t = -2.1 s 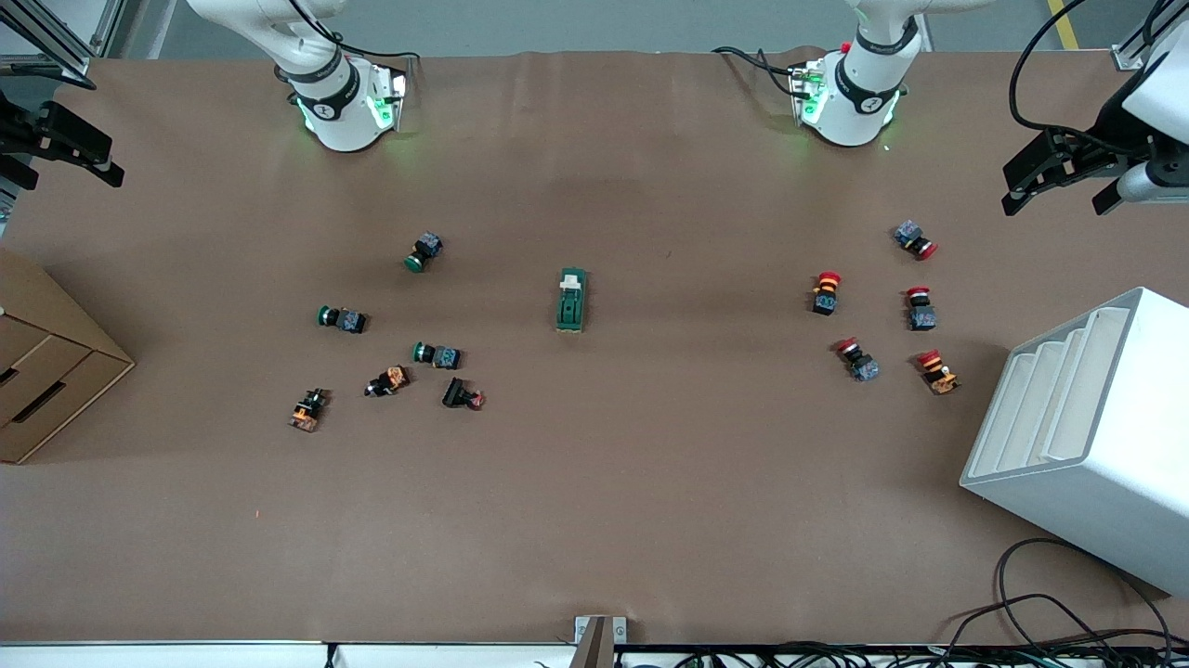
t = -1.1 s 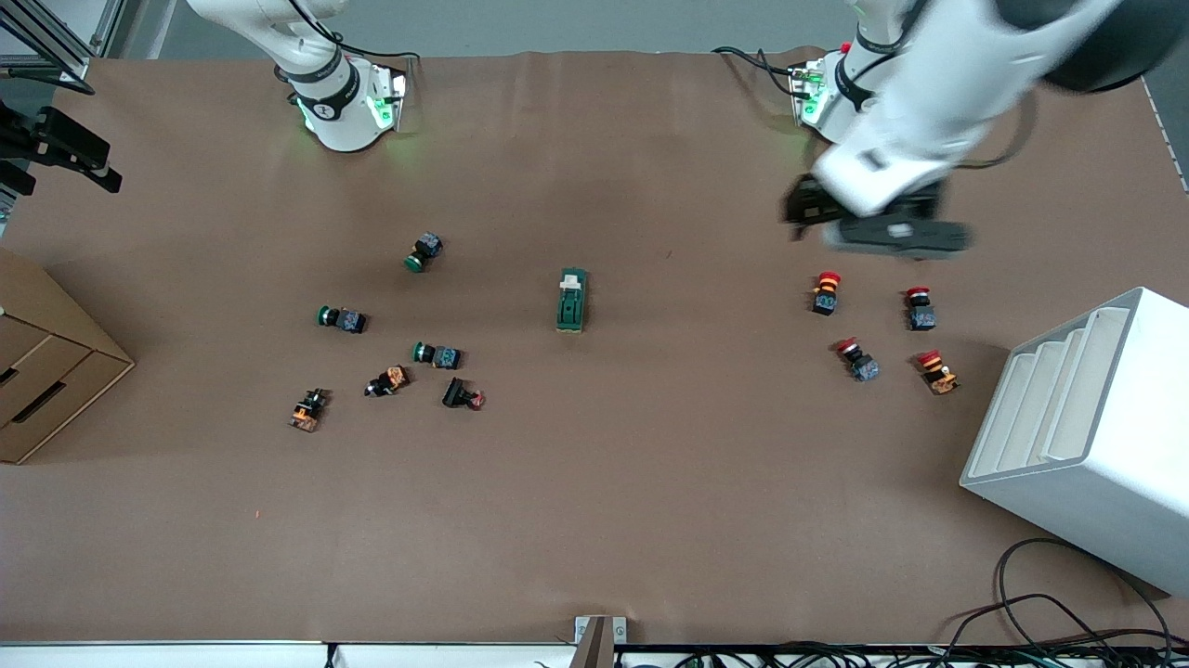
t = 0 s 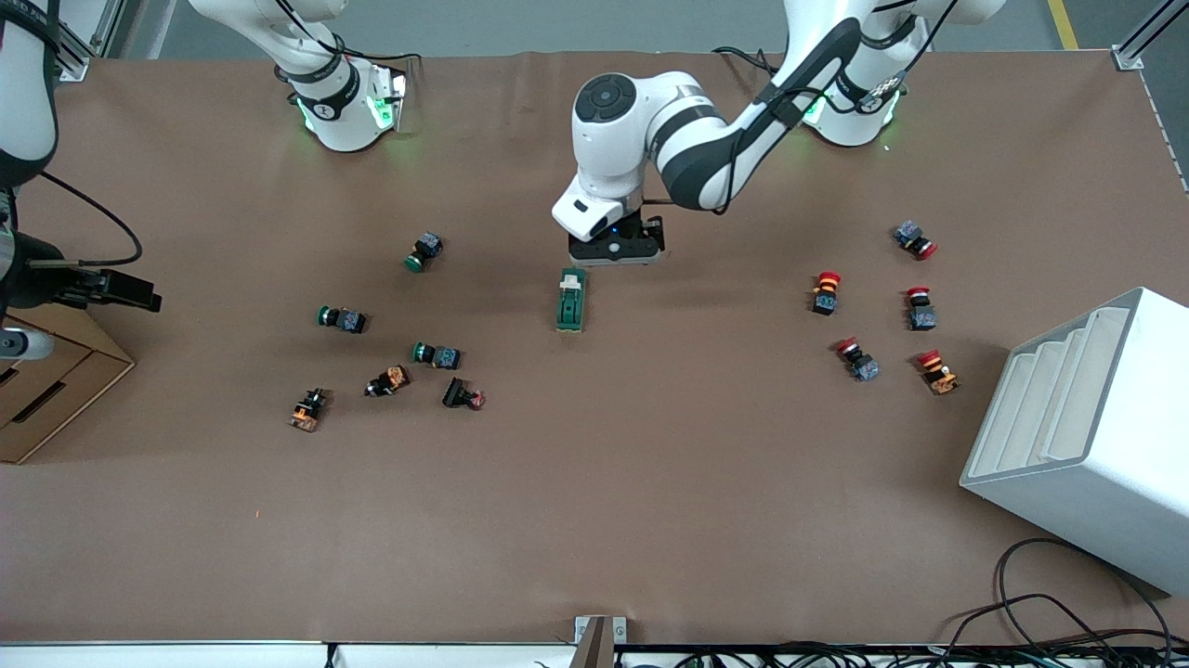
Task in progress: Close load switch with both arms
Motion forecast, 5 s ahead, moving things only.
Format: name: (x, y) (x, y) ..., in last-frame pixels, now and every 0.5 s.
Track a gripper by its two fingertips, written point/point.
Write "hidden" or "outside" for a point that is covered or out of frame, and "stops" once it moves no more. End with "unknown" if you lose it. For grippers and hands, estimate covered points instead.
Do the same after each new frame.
robot's left gripper: (590, 262)/(641, 259) (564, 249)/(611, 246) (541, 246)/(584, 248) (551, 251)/(594, 254) (558, 260)/(601, 263) (560, 262)/(603, 265) stops
robot's right gripper: (88, 302)/(156, 305) (143, 303)/(206, 315) (270, 298)/(319, 333) (429, 300)/(453, 352) (524, 281)/(532, 332) (561, 263)/(566, 308) (566, 268)/(571, 312) (569, 272)/(575, 314) stops

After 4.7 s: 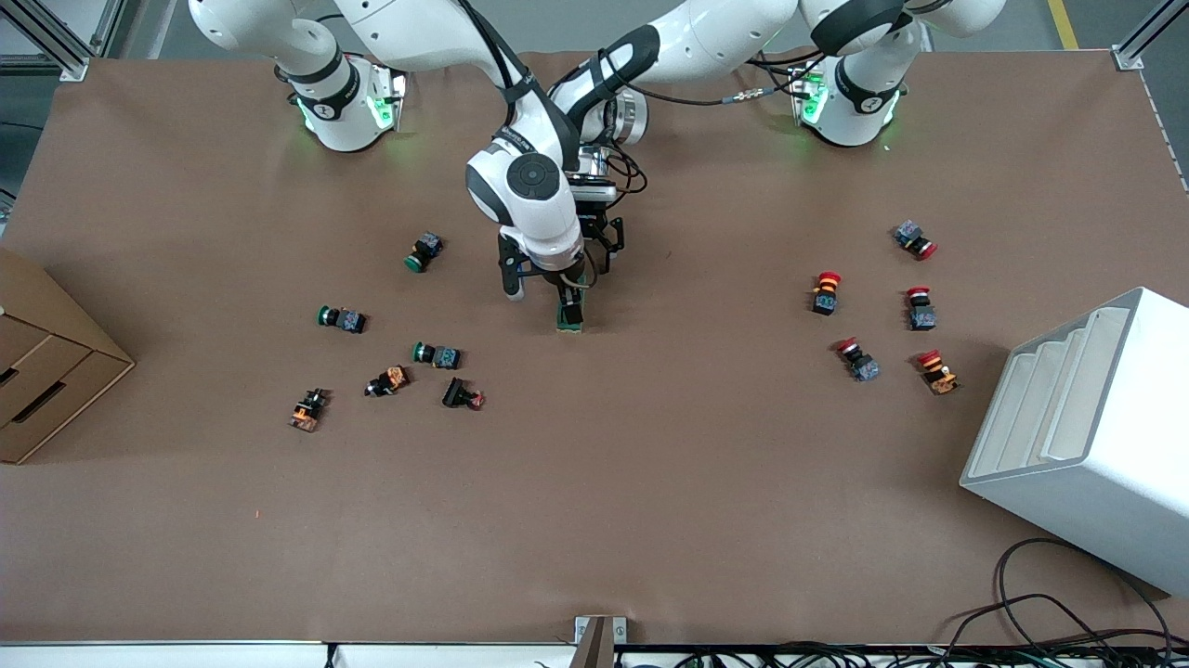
robot's left gripper: (562, 270)/(606, 272) (562, 270)/(606, 272) (562, 270)/(606, 272) (562, 270)/(606, 272) (563, 271)/(607, 273) (564, 271)/(608, 274) (564, 275)/(608, 276) (547, 282)/(594, 272) (562, 296)/(619, 279) (699, 328)/(766, 308) (821, 348)/(894, 328)
robot's right gripper: (568, 279)/(576, 319) (565, 290)/(571, 331) (560, 307)/(565, 349) (563, 315)/(568, 357) (564, 320)/(570, 361) (547, 339)/(553, 384) (403, 346)/(436, 389) (173, 325)/(233, 338) (70, 314)/(144, 312) (74, 285)/(150, 280) (63, 258)/(141, 254)

